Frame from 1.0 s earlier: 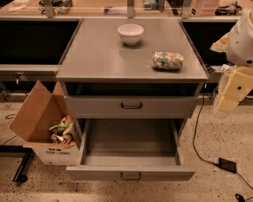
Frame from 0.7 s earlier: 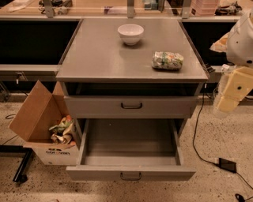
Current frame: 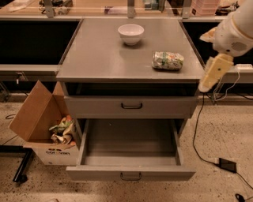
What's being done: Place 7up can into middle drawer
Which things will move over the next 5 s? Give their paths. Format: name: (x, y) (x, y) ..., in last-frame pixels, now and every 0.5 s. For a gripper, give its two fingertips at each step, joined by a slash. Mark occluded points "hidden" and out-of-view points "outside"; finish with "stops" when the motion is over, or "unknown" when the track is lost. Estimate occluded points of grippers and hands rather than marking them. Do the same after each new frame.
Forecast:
silver and green 7up can: (168, 61) (168, 61) (168, 61) (168, 61) (168, 61) (167, 60) (165, 60) (163, 61) (163, 67) (161, 73) (158, 87)
robot gripper with yellow fingers: (202, 90)/(200, 38) (189, 81)/(191, 39) (186, 79)/(188, 39) (180, 76)/(186, 42) (176, 74)/(184, 43) (171, 72)/(176, 52) (168, 71)/(173, 54) (167, 72)/(171, 55) (167, 78)/(171, 59) (165, 84)/(169, 65) (162, 97)/(165, 78)

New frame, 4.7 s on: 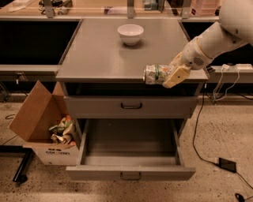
silver and green 7up can: (161, 75) (156, 93) (151, 110) (149, 114) (144, 125) (140, 132) (135, 139) (131, 143) (128, 145) (126, 147) (125, 146)
robot gripper with yellow fingers: (165, 86)/(169, 67) (161, 103)/(163, 84) (157, 121)/(157, 101) (154, 125)/(154, 105) (148, 135)/(149, 116) (144, 142)/(145, 125) (139, 150)/(142, 133) (134, 152)/(137, 137) (131, 154)/(134, 140) (128, 155)/(132, 142) (126, 154)/(131, 141)

